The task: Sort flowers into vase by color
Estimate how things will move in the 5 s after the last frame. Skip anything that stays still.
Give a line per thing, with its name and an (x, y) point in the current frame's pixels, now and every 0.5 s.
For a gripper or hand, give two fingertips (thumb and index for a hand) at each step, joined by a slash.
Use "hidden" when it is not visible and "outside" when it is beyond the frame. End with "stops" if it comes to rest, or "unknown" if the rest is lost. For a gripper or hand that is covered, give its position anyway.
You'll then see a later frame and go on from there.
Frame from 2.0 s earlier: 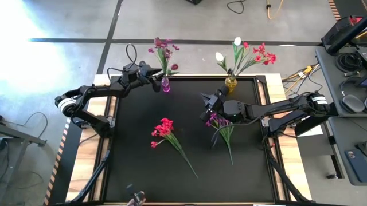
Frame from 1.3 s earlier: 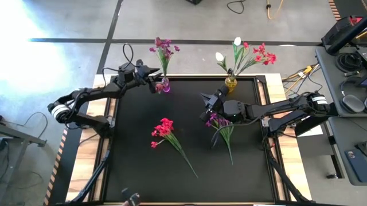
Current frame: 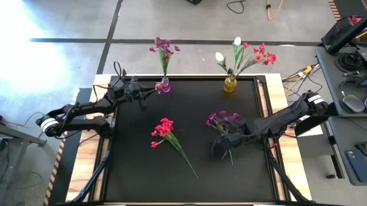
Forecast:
purple flower bunch: (224, 129) (224, 129) (220, 128) (208, 123) (185, 100) (175, 78) (167, 63) (162, 61) (161, 61) (160, 62) (157, 62)
right gripper: (221, 136)/(226, 129) (222, 141)/(231, 134) (222, 138)/(225, 136) (213, 131)/(215, 129) (192, 109)/(194, 107) (182, 88)/(183, 86) (169, 73)/(170, 71) (163, 69)/(164, 67) (161, 68)/(161, 67) (160, 69)/(160, 67) (161, 71)/(161, 67)
hand on the right: outside outside outside outside outside outside outside (184, 202)/(183, 195) (182, 199)/(180, 191) (181, 196)/(179, 187) (182, 196)/(180, 186)

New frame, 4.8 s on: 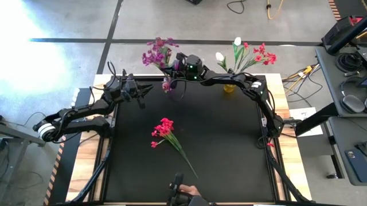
left gripper: (153, 86)/(153, 85) (153, 86)/(153, 85) (153, 86)/(153, 85) (157, 81)/(156, 79) (160, 75)/(160, 74) (163, 72)/(162, 69) (164, 69)/(163, 67) (165, 69)/(164, 67) (166, 70)/(164, 69) (166, 72)/(165, 70) (166, 74)/(165, 72)
right gripper: (160, 70)/(161, 68) (162, 74)/(163, 66) (163, 74)/(164, 68) (174, 77)/(175, 73) (184, 80)/(186, 77) (193, 83)/(194, 81) (195, 84)/(196, 82) (194, 84)/(195, 82) (194, 84)/(195, 82) (194, 84)/(195, 82) (192, 87)/(193, 85)
hand on the left: outside outside outside outside (136, 198)/(143, 192) (138, 194)/(145, 187) (140, 191)/(147, 184) (142, 192)/(150, 185) (143, 195)/(151, 188) (143, 196)/(151, 190) (143, 198)/(151, 191)

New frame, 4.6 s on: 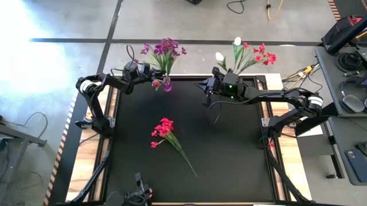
left gripper: (166, 72)/(165, 70) (166, 75)/(165, 73) (165, 77)/(164, 75) (164, 79)/(164, 77) (164, 80)/(163, 77) (164, 80)/(163, 77) (158, 80)/(157, 78) (155, 82)/(154, 80) (149, 92)/(149, 90) (147, 94)/(147, 92) (146, 96)/(146, 92)
right gripper: (194, 84)/(195, 82) (191, 88)/(192, 86) (189, 92)/(189, 91) (187, 94)/(187, 93) (186, 94)/(187, 93) (186, 94)/(187, 93) (186, 94)/(187, 93) (188, 93)/(188, 92) (187, 103)/(188, 101) (188, 127)/(189, 122) (181, 147)/(184, 140)
hand on the left: (143, 196)/(151, 190) (143, 198)/(151, 192) (143, 199)/(151, 193) (143, 200)/(151, 195) (142, 200)/(150, 194) (141, 200)/(149, 193) (135, 203)/(142, 199) outside outside outside outside

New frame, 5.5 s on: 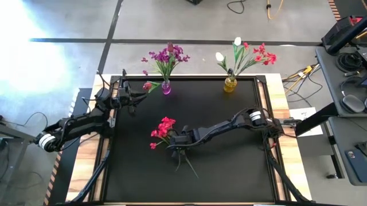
red flower bunch: (170, 138) (170, 136) (171, 135) (171, 134) (171, 134) (171, 132) (170, 122) (176, 106) (209, 71) (235, 59) (235, 57)
right gripper: (175, 150)/(182, 144) (179, 147)/(184, 143) (183, 144)/(186, 141) (184, 143)/(187, 140) (184, 143)/(186, 141) (183, 140)/(185, 138) (180, 127)/(182, 125) (184, 112)/(186, 110) (216, 89)/(218, 88) (236, 75)/(238, 75) (235, 69)/(237, 68)

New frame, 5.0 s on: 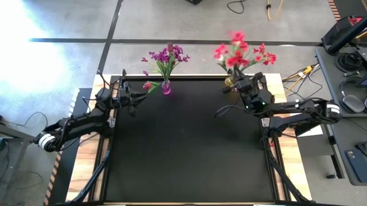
left gripper: (147, 96)/(146, 93) (147, 96)/(146, 93) (147, 96)/(146, 93) (147, 96)/(146, 93) (147, 96)/(146, 93) (147, 97)/(146, 93) (147, 100)/(147, 97) (149, 103)/(149, 100) (152, 108)/(152, 106) (154, 114)/(154, 112) (153, 116)/(153, 114)
right gripper: (235, 69)/(237, 68) (235, 65)/(237, 64) (232, 64)/(235, 63) (233, 64)/(235, 63) (234, 67)/(237, 66) (231, 72)/(239, 71) (232, 83)/(239, 80) (227, 97)/(231, 94) (218, 111)/(219, 109) (220, 117)/(221, 116) (225, 123)/(226, 121)

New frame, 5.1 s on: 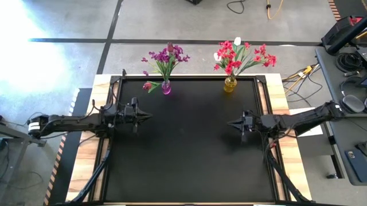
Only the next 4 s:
left gripper: (153, 116)/(153, 114) (149, 114)/(149, 113) stops
right gripper: (227, 124)/(227, 122) (230, 118)/(231, 116) (234, 111)/(235, 110) stops

